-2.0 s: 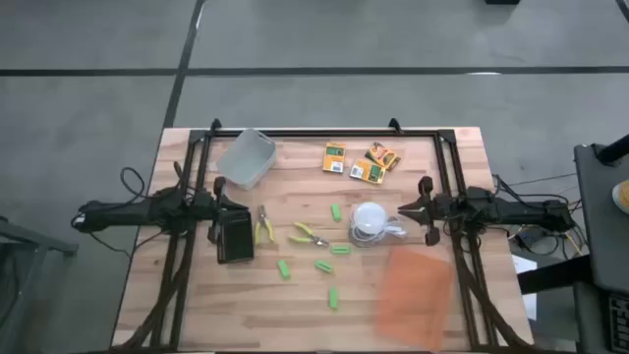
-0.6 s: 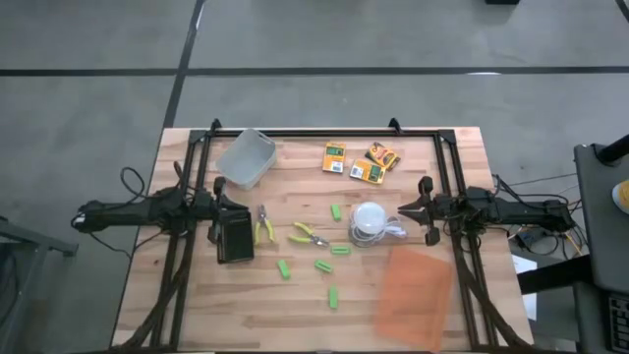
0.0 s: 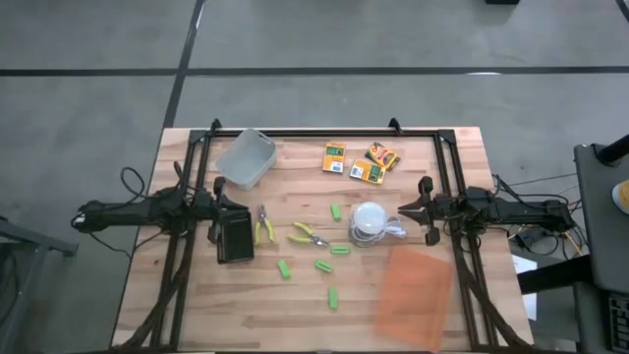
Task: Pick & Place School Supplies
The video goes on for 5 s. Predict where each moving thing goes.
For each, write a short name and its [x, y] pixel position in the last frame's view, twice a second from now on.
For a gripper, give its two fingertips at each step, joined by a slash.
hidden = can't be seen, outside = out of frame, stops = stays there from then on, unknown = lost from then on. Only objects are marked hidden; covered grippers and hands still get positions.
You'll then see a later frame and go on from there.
robot's left gripper: [251, 212]/[251, 215] [251, 212]/[251, 215] [251, 212]/[251, 215] [251, 211]/[251, 213] [241, 192]/[242, 194] [246, 181]/[248, 182] [260, 193]/[269, 193] [263, 217]/[275, 216] [264, 233]/[275, 233] [266, 231]/[277, 231] [271, 233]/[279, 232]

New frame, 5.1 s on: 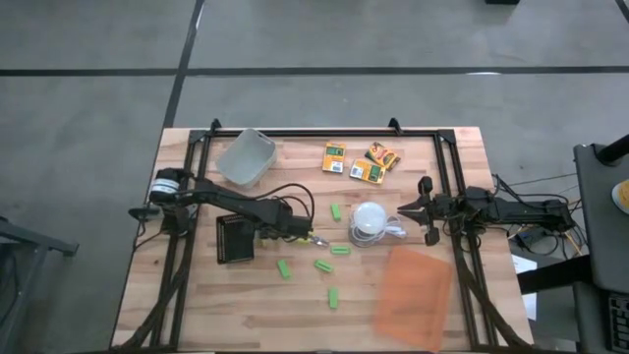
yellow-handled pliers: [264, 227] hidden hidden hidden hidden hidden hidden hidden hidden hidden [254, 164]
robot's left gripper: [272, 233]/[279, 232] [275, 233]/[279, 233] [277, 217]/[280, 218] [259, 178]/[262, 179] [246, 156]/[249, 157] [249, 160]/[252, 162] [251, 166]/[253, 168] [253, 172]/[255, 173] [254, 173]/[257, 175] [253, 164]/[259, 168] [262, 151]/[268, 156]

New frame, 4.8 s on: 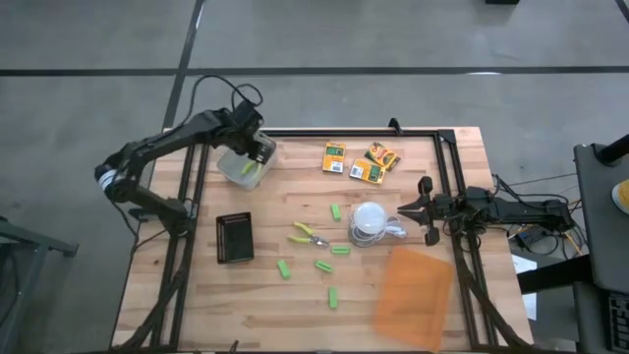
yellow-handled pliers: [309, 236] [309, 236] [309, 236] [309, 236] [309, 236] [309, 236] [311, 235] [310, 216] [296, 180] [262, 155] [251, 156]
robot's left gripper: [252, 151]/[259, 154] [286, 169]/[289, 177] [311, 197]/[312, 206] [301, 213]/[301, 221] [300, 223]/[298, 231] [302, 224]/[301, 232] [301, 226]/[301, 230] [298, 219]/[298, 222] [283, 177]/[285, 180] [242, 154]/[245, 155] [237, 163]/[240, 165]

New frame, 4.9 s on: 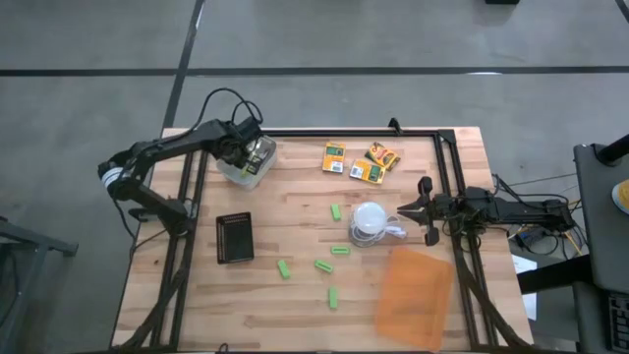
robot's left gripper: [236, 160]/[239, 162] [237, 169]/[240, 171] [237, 167]/[242, 170] [248, 143]/[254, 146] [268, 156]/[272, 163] [266, 184]/[271, 187] [262, 207]/[269, 209] [260, 232]/[268, 232] [266, 254]/[275, 252] [274, 260]/[283, 257] [276, 266]/[285, 262]

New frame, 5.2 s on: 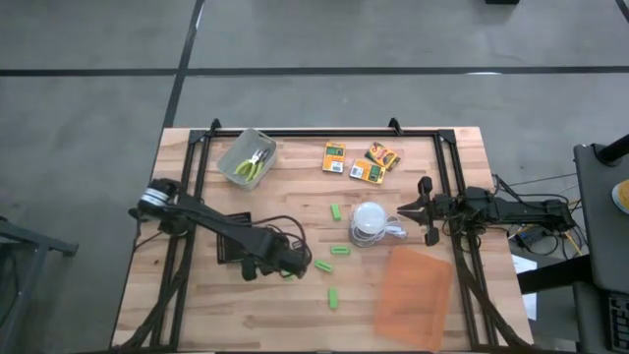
robot's left gripper: [276, 266]/[285, 263] [277, 268]/[286, 265] [279, 268]/[288, 265] [277, 267]/[285, 264] [279, 268]/[287, 266] [278, 269]/[287, 266] [280, 268]/[285, 267] [280, 261]/[286, 259] [254, 239]/[260, 238] [228, 228]/[234, 227] [227, 230]/[233, 230]

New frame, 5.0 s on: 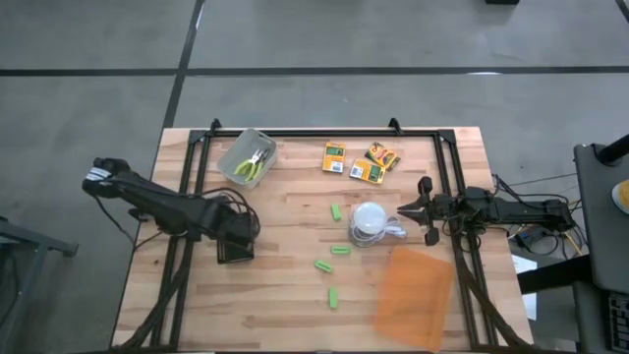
robot's left gripper: [227, 230]/[233, 230] [234, 237]/[240, 236] [237, 240]/[242, 239] [235, 240]/[244, 238] [235, 224]/[244, 223] [287, 214]/[291, 223] [322, 245]/[322, 256] [326, 255]/[325, 265] [320, 258]/[318, 267] [324, 262]/[322, 271] [324, 263]/[322, 272]

